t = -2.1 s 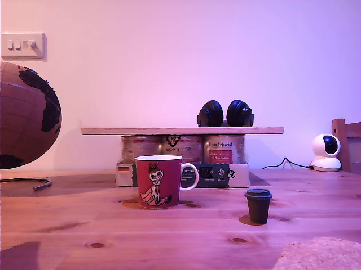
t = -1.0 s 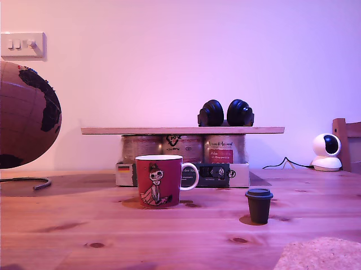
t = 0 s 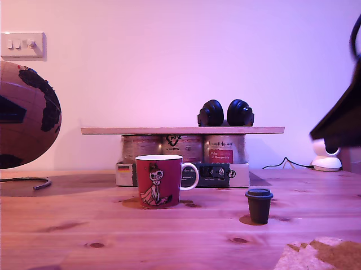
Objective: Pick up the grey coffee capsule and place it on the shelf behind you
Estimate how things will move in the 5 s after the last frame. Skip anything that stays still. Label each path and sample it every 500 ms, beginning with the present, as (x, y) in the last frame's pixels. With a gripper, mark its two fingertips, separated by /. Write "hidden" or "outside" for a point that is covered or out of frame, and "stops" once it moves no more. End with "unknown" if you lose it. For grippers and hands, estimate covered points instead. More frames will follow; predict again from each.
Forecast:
grey cup-shaped coffee capsule: (259, 206) (259, 206) (259, 206) (259, 206) (259, 206) (258, 204) (253, 196) (242, 177) (213, 119) (199, 76) (188, 70)
right gripper: (312, 139)/(310, 134) (286, 167)/(284, 161) (267, 207)/(266, 201) (239, 196)/(254, 189) (244, 211)/(259, 201) (244, 215)/(255, 205) (240, 206)/(250, 197) (230, 186)/(240, 178) (204, 126)/(213, 119) (190, 81)/(200, 76) (179, 73)/(189, 70)

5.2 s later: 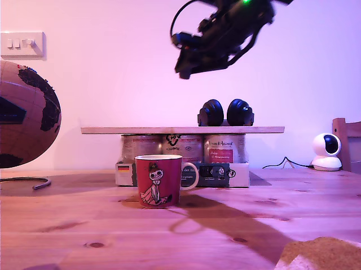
grey cup-shaped coffee capsule: (184, 68) (171, 62) (174, 82) (175, 105) (174, 118) stops
right gripper: (176, 71)/(186, 68) (164, 65)/(173, 62) (166, 85)/(176, 82) (168, 109)/(177, 106) (166, 123)/(180, 121) (165, 120)/(184, 120) (165, 114)/(184, 115) (180, 105)/(193, 107) (192, 91)/(197, 93) (192, 56)/(195, 58) (193, 64)/(196, 66)
left gripper: (25, 112)/(22, 123) (25, 113)/(22, 124) (25, 114)/(21, 124) (24, 116)/(20, 126) (24, 117)/(20, 127) (24, 117)/(20, 127) (24, 117)/(20, 127) (27, 110)/(23, 120) (22, 100)/(19, 108) (20, 91)/(18, 100) (19, 90)/(17, 99)

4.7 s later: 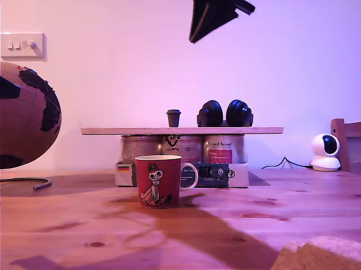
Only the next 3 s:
right gripper: (190, 40)/(193, 43) (204, 70)/(207, 72) (250, 75)/(252, 77) (284, 81)/(287, 85) (310, 52)/(312, 56) outside outside
left gripper: (20, 88)/(18, 97) (19, 91)/(16, 100) (16, 97)/(14, 104) outside outside outside outside

